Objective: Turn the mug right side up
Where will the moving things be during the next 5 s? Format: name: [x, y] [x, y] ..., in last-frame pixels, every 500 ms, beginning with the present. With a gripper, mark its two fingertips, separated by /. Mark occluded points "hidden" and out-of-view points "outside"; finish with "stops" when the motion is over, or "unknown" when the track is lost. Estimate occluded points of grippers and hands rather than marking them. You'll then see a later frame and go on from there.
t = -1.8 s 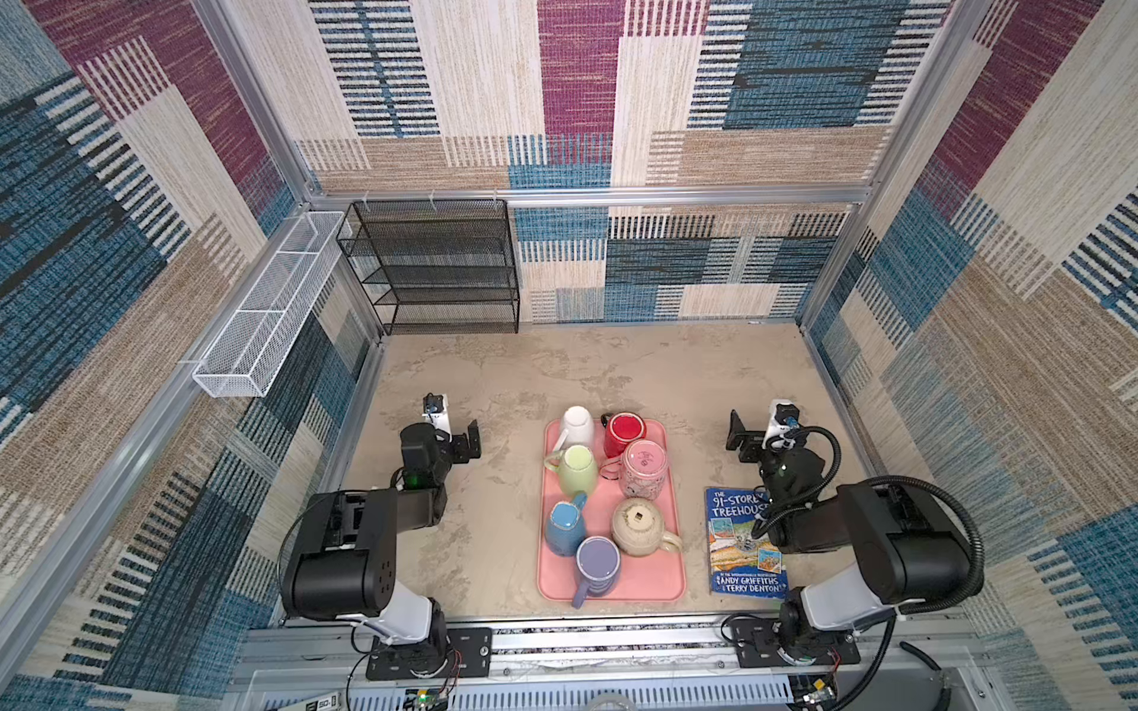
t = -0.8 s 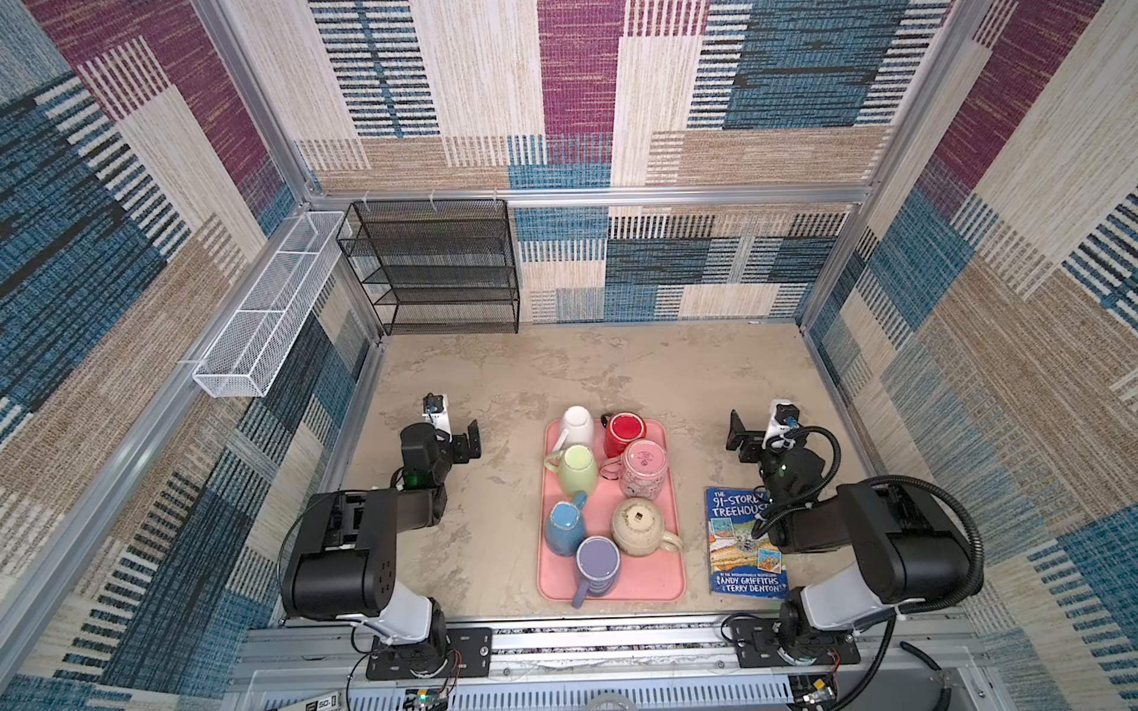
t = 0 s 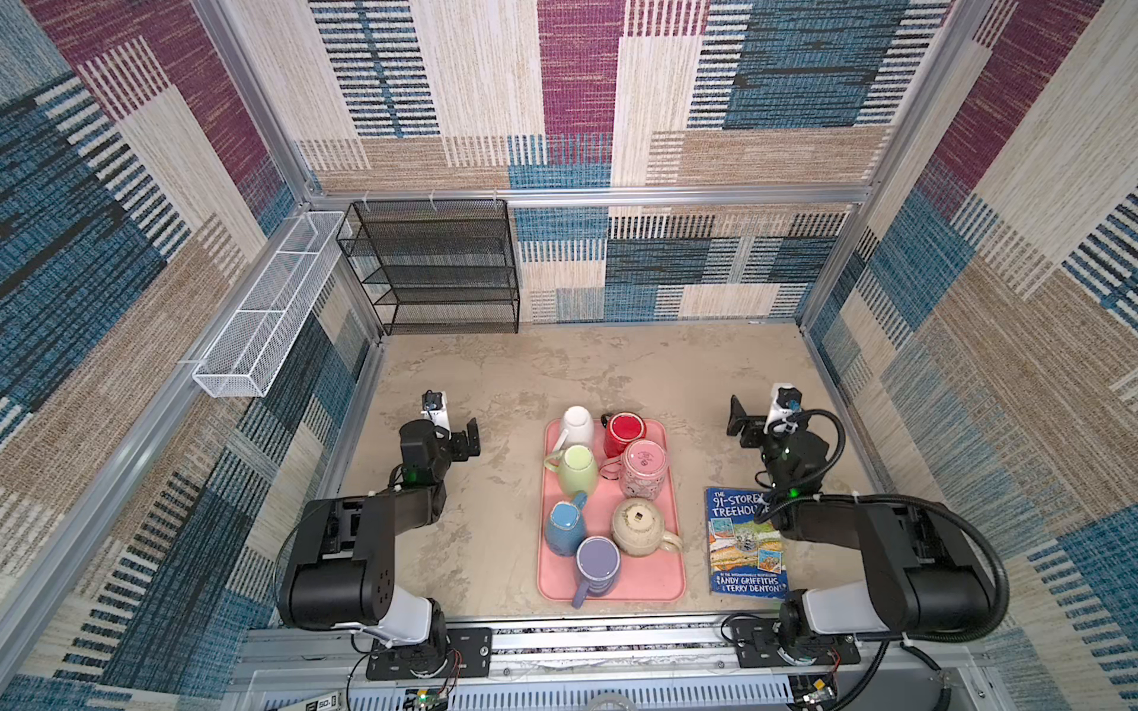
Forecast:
robot's left gripper: [431, 422]/[474, 421] [437, 378]/[481, 377] [494, 394]/[532, 405] [509, 424]/[544, 437] [515, 431]/[547, 443] [533, 442]/[557, 456] [563, 436]/[588, 453] [565, 440]/[590, 455] [561, 454]/[587, 467] [561, 467]/[585, 478] [555, 456]/[581, 470]
robot's right gripper: [735, 398]/[781, 398] [721, 371]/[764, 371] [671, 393]/[707, 386] [654, 406]/[686, 398] [650, 419]/[681, 411] [644, 430]/[674, 419] stops

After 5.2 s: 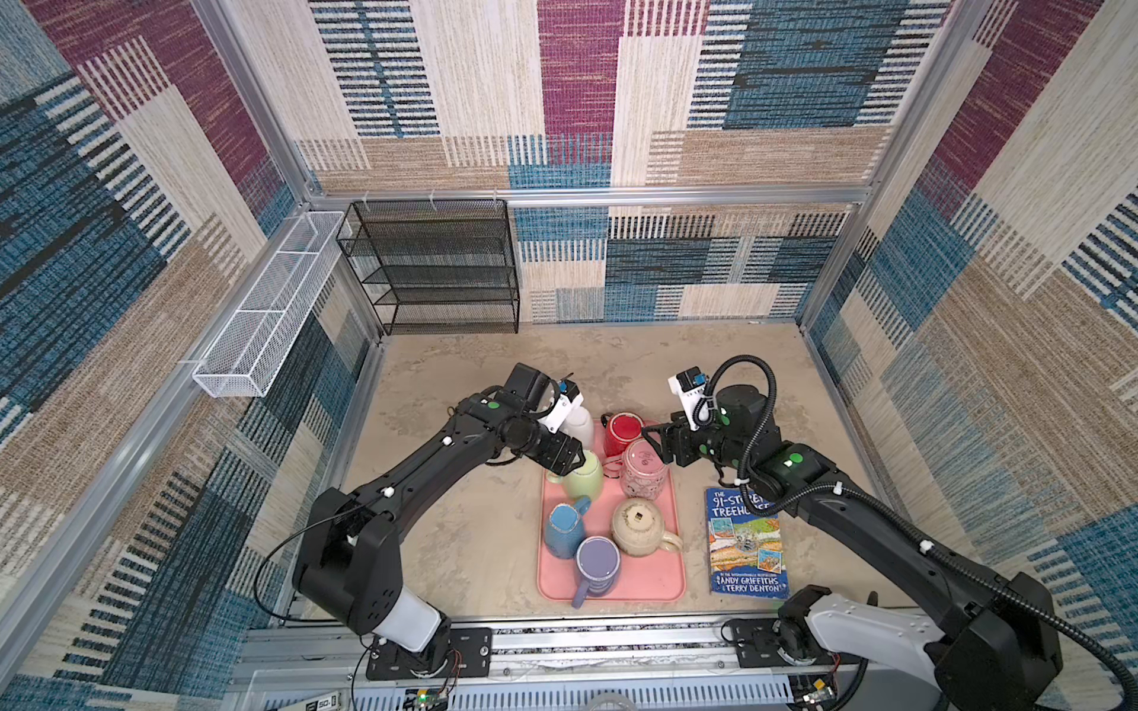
robot's left gripper: [555, 448]/[583, 463] [561, 459]/[586, 473] [562, 469]/[585, 481] [561, 466]/[585, 484] [561, 473]/[586, 494] [563, 469]/[583, 487] [563, 469]/[577, 482] stops

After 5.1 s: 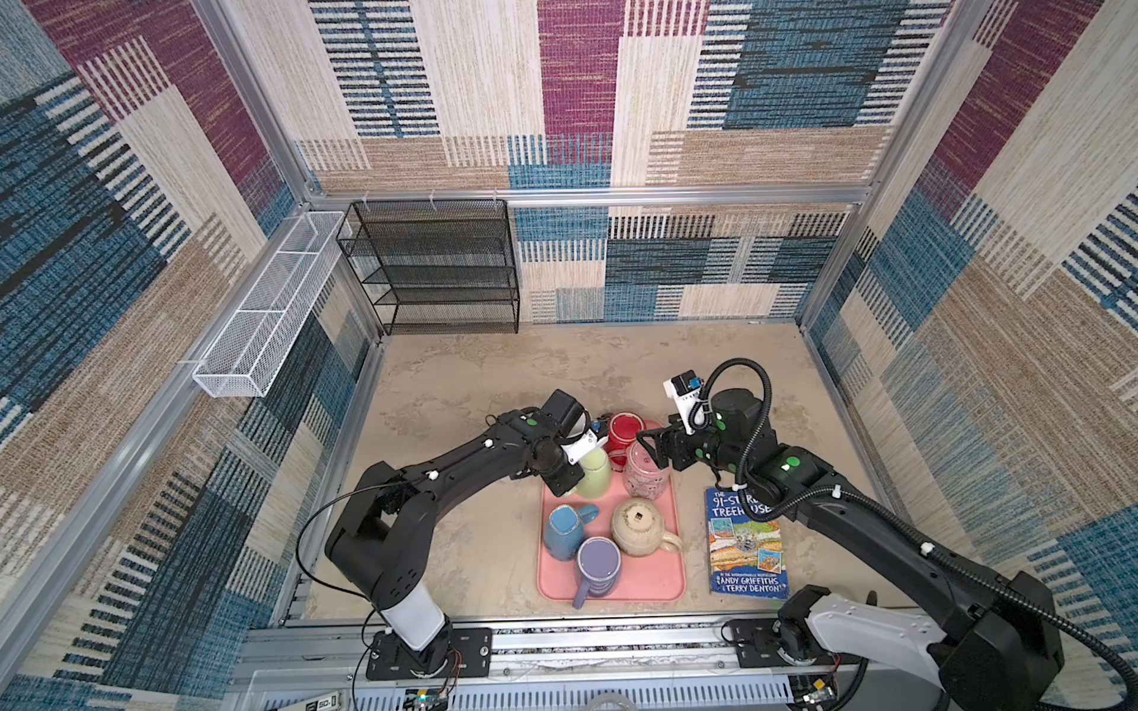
light green mug: [592, 471] [592, 470] [592, 465] [595, 449] [582, 413] [597, 365] [597, 343] [599, 338] [608, 338] [609, 341] [618, 341]
robot's left gripper: [568, 474]/[574, 483] [569, 477]/[573, 482] [568, 475]/[572, 480] [573, 460]/[577, 465] [562, 432]/[567, 435] [586, 389]/[590, 391] [594, 371]/[596, 372] [592, 368]/[593, 370] [607, 371]/[609, 373] [608, 373]/[610, 375] [607, 376]/[611, 383]
robot's right gripper: [637, 436]/[668, 420] [636, 436]/[667, 421] [637, 436]/[668, 420] [641, 440]/[670, 421] [644, 476]/[663, 450] [635, 466]/[643, 441] [636, 414]/[638, 395] [624, 381]/[622, 370] [613, 373]/[611, 363] [613, 375]/[613, 373] [616, 376]/[615, 374]

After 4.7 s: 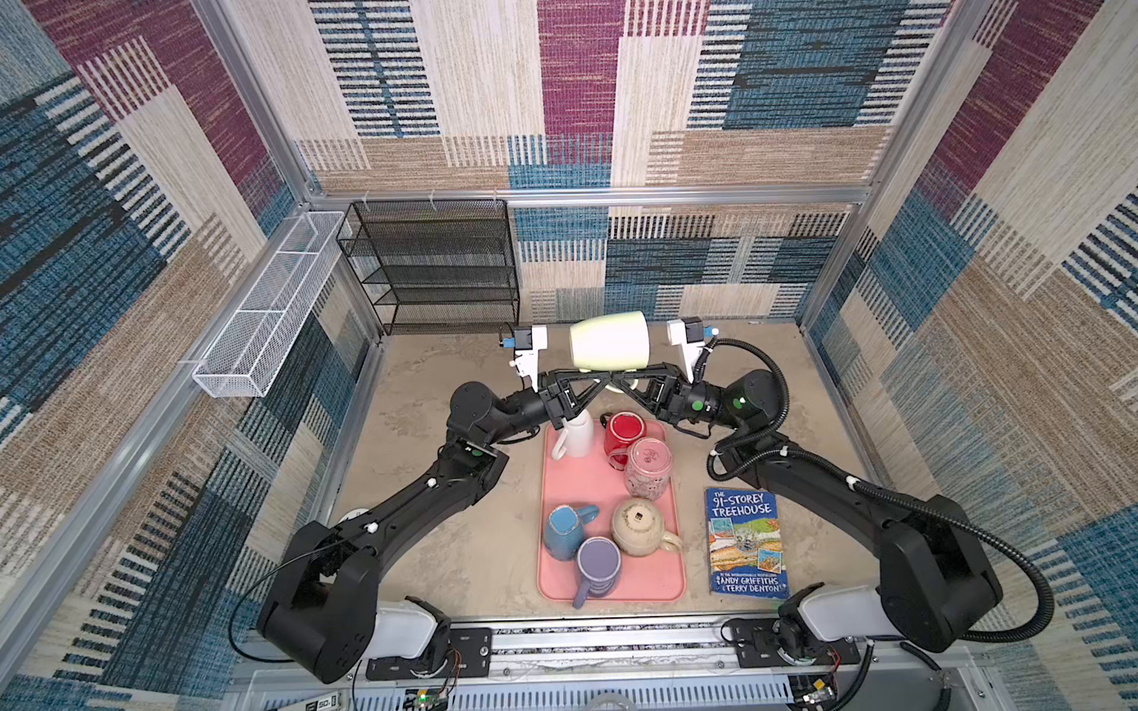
light green mug: [610, 343] [625, 339] [647, 339] [687, 351] [721, 363] [744, 374] [751, 378] stops
robot's left gripper: [609, 375]/[610, 377] [597, 377]/[612, 392] [542, 379]/[579, 390] [512, 415]/[558, 424] [502, 442]/[549, 449] [503, 458]/[548, 467] [507, 459]/[550, 470] [508, 460]/[550, 471] [509, 459]/[551, 469] [519, 447]/[553, 456] [533, 441]/[555, 449]
robot's right gripper: [613, 377]/[613, 374] [624, 375]/[624, 372] [649, 362]/[652, 361] [692, 380]/[698, 380] [724, 383]/[730, 384] [742, 403]/[748, 403] [749, 403]/[755, 403] [744, 402]/[758, 403] [740, 380]/[775, 384] [677, 382]/[713, 380] [664, 417]/[692, 409]

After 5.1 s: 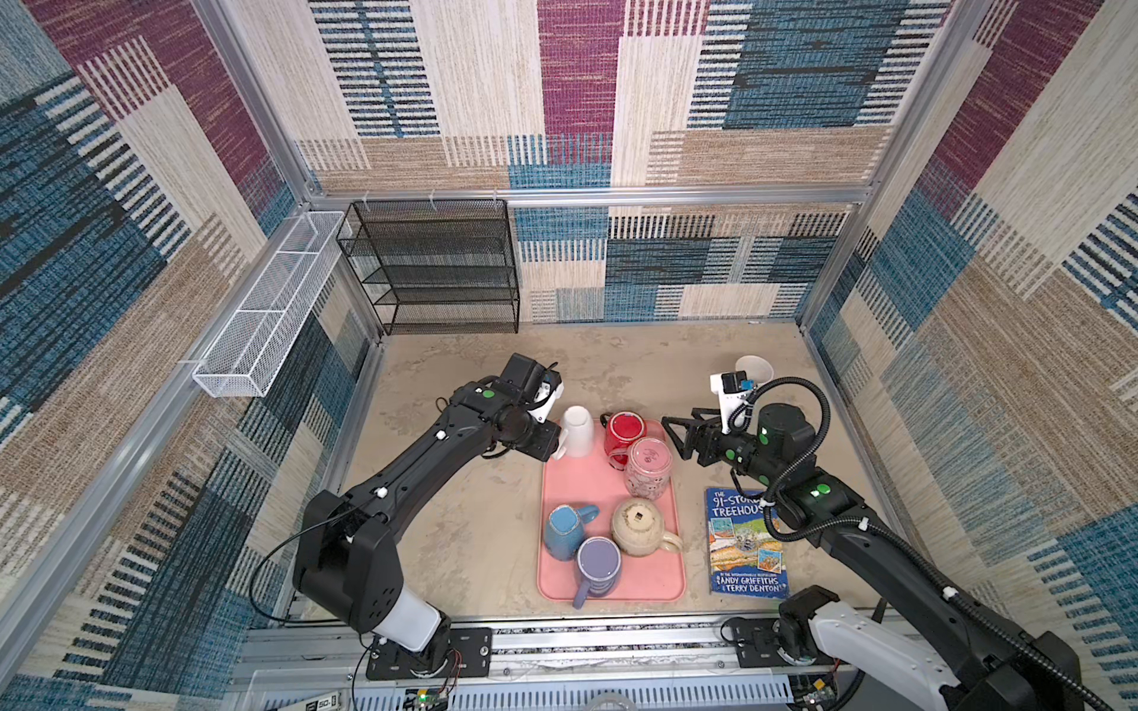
white mug: [576, 430] [576, 430] [577, 429] [578, 429] [579, 427] [582, 427] [586, 418] [581, 405] [576, 389] [579, 378] [580, 373]
robot's left gripper: [536, 440]/[557, 449] [554, 440]/[569, 448] [553, 439]/[566, 447] [556, 439]/[566, 445] [559, 438]/[564, 441] [559, 439]/[564, 441] [564, 437]/[570, 440] [565, 427]/[571, 428] [564, 416]/[569, 417] [571, 407]/[575, 406] [573, 402]/[577, 402]
robot's right gripper: [663, 420]/[692, 412] [667, 424]/[695, 414] [667, 426]/[694, 415] [665, 428]/[692, 417] [664, 427]/[692, 416] [664, 426]/[692, 416] [661, 430]/[687, 418] [646, 448]/[662, 431] [636, 450]/[642, 433] [612, 429]/[612, 418] [597, 414]/[596, 407]

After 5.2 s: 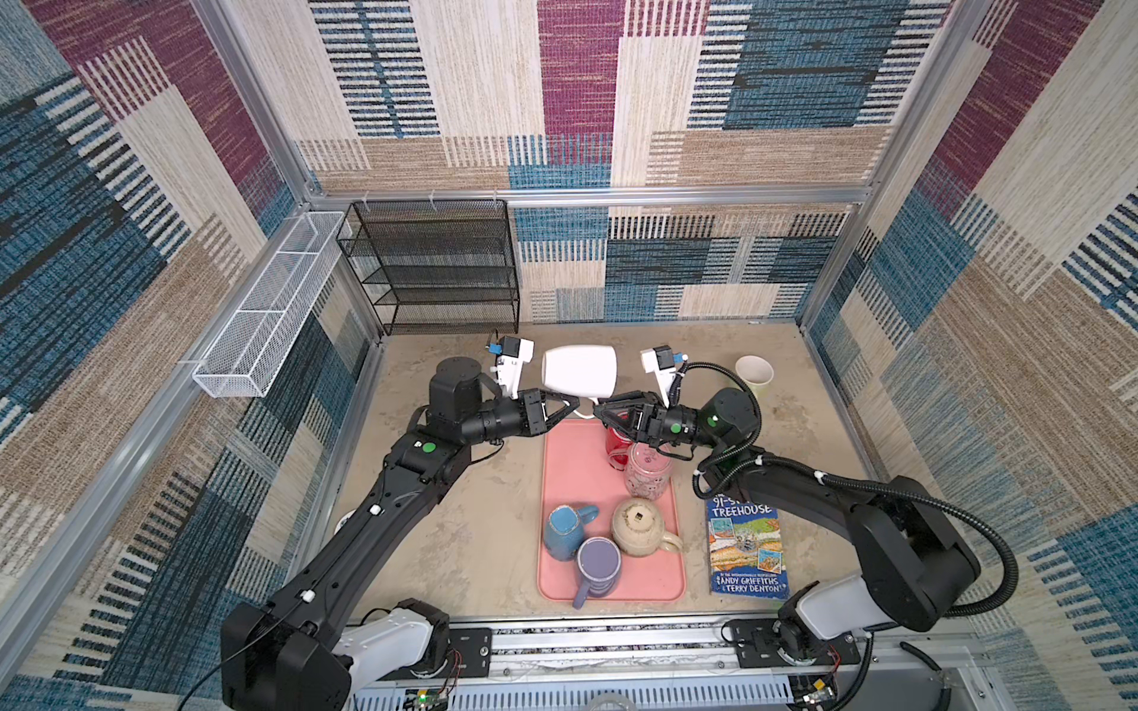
white mug: [580, 371] [578, 370] [576, 367] [574, 364] [576, 362] [592, 348] [624, 346] [662, 357] [694, 367] [705, 374] [708, 375]
robot's left gripper: [574, 402]/[577, 401] [575, 399]/[578, 399] [575, 401]/[578, 400] [576, 397]/[580, 396] [576, 399]/[580, 399] [557, 407]/[580, 409] [525, 409]/[564, 415] [494, 422]/[540, 429] [490, 432]/[537, 437] stops
robot's right gripper: [595, 409]/[594, 404] [589, 402]/[587, 398] [586, 400]/[585, 398] [583, 395]/[582, 394] [585, 396]/[584, 395] [601, 372]/[602, 370] [632, 369]/[635, 368] [675, 384]/[680, 383] [698, 387]/[704, 387] [709, 393]/[715, 392] [716, 393]/[722, 393]

